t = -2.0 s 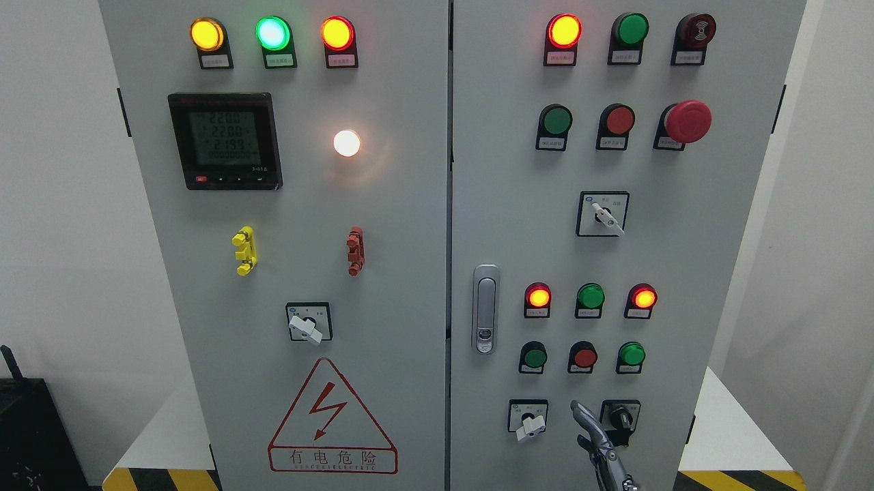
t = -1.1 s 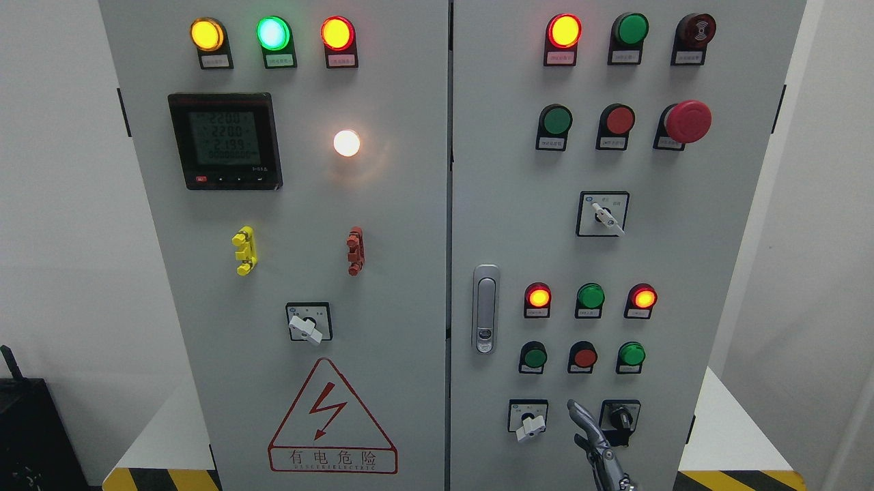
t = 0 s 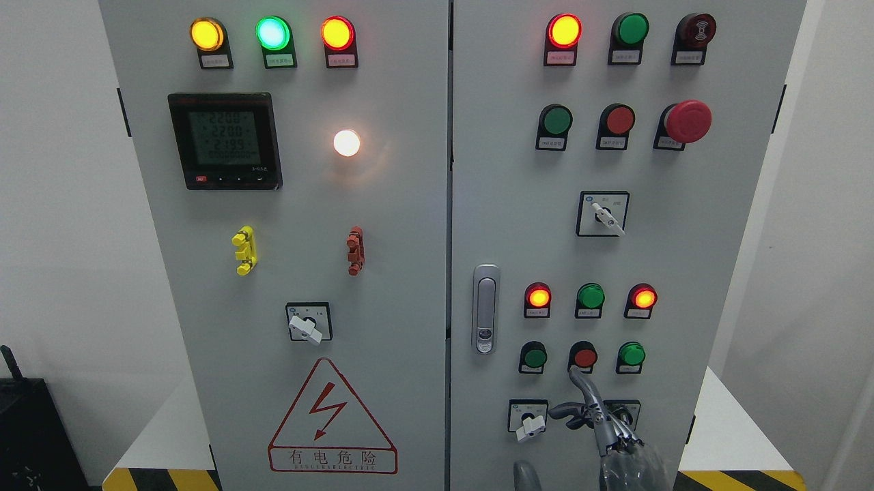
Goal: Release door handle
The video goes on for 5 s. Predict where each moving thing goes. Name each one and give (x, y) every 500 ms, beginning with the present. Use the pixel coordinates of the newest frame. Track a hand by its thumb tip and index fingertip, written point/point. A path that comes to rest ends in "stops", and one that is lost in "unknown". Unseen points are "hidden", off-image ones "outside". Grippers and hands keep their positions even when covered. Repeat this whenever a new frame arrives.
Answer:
grey five-fingered robot hand: (522, 462)/(572, 370) (479, 463)/(523, 369) (462, 455)/(497, 363) (461, 440)/(491, 353) (457, 428)/(486, 343) (453, 420)/(483, 337) stops

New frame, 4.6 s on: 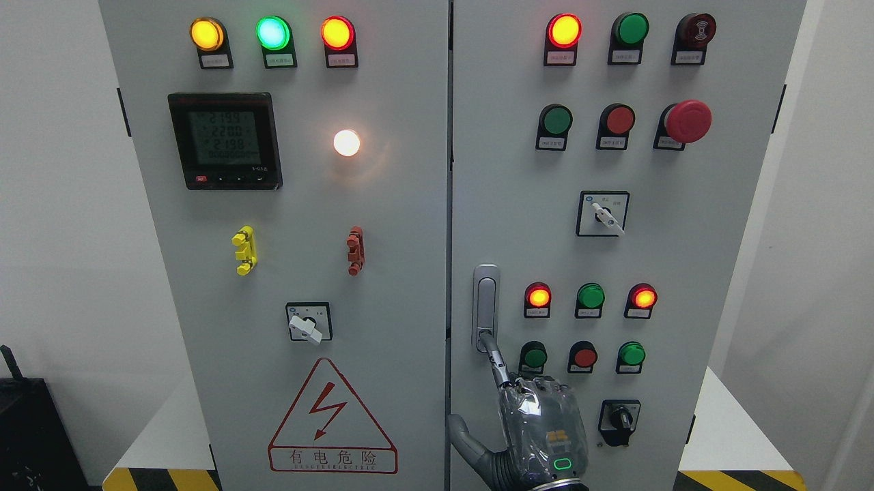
grey five-fingered robot hand: (455, 416)/(483, 336) (455, 418)/(485, 337) (456, 419)/(486, 339) (456, 421)/(487, 340) (456, 422)/(488, 340) (456, 423)/(487, 342) (455, 424)/(486, 343) (453, 425)/(485, 344) (451, 429)/(483, 347) (449, 433)/(479, 349) (446, 437)/(474, 351)

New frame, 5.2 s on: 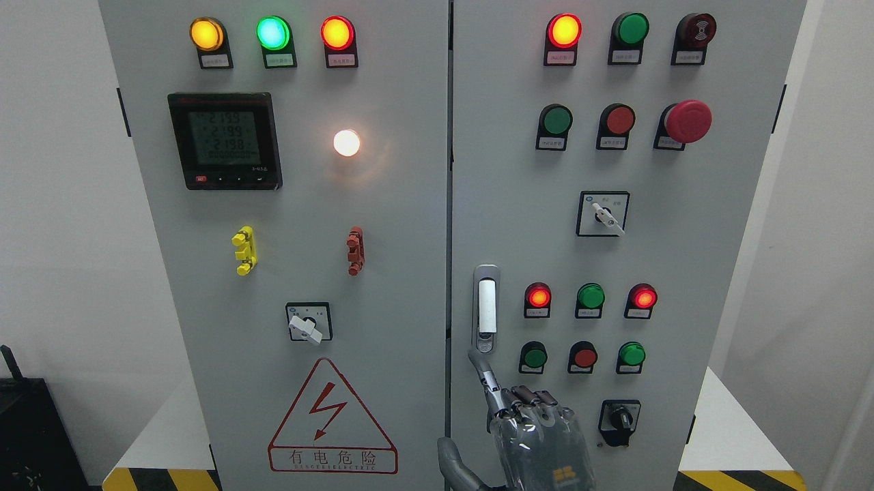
grey five-fingered robot hand: (445, 439)/(472, 352) (446, 444)/(480, 375) (448, 445)/(490, 398) (468, 423)/(520, 411) (481, 400)/(536, 402) (481, 382)/(533, 387) (476, 367)/(527, 374) (471, 355)/(521, 363) (469, 344)/(518, 353) (469, 338)/(515, 346) (471, 333)/(516, 341)

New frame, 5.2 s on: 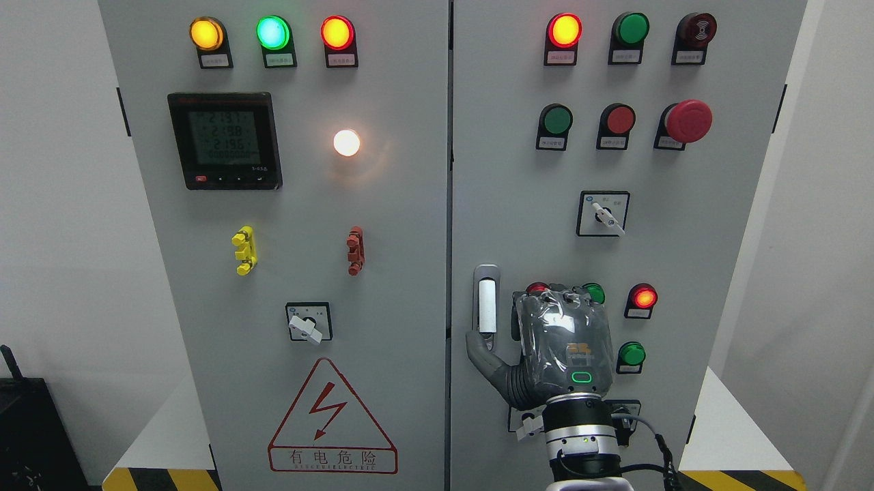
grey five-fingered robot hand: (472, 331)/(518, 338) (472, 330)/(516, 338) (473, 330)/(516, 338) (475, 329)/(517, 338) (477, 327)/(518, 338) (479, 327)/(519, 338) (482, 327)/(522, 338) (484, 327)/(525, 338) (487, 327)/(526, 337) stops

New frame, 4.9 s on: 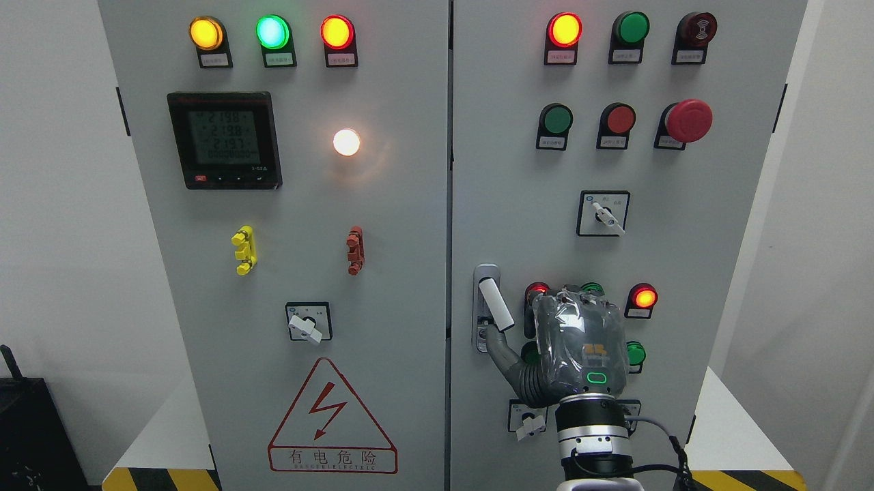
grey five-fingered robot hand: (492, 326)/(529, 336) (494, 325)/(531, 334) (496, 325)/(533, 334) (500, 323)/(536, 334) (505, 321)/(539, 332) (509, 318)/(544, 330) (511, 316)/(545, 329) (513, 314)/(548, 326) (518, 311)/(550, 322) stops

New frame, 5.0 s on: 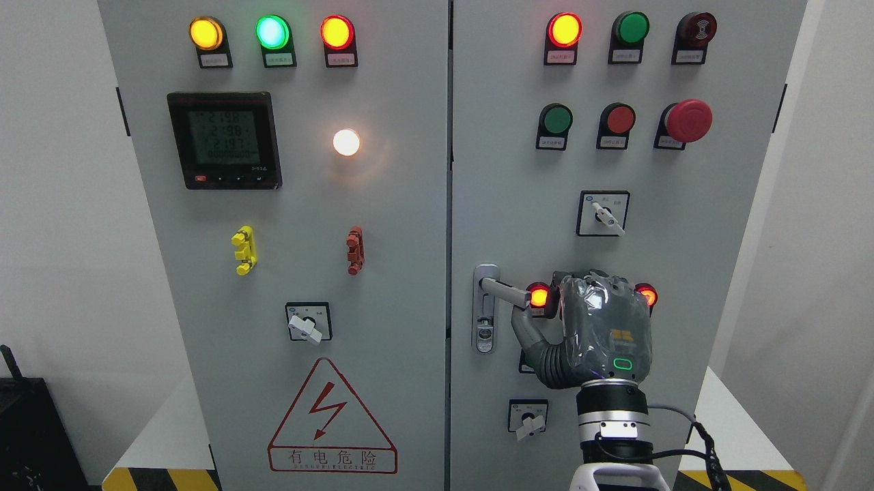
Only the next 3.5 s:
grey five-fingered robot hand: (519, 306)/(550, 316) (519, 306)/(550, 316) (520, 309)/(549, 323) (520, 324)/(548, 339) (522, 345)/(550, 356) (532, 357)/(556, 341) (577, 394)/(603, 325) (613, 392)/(649, 309)

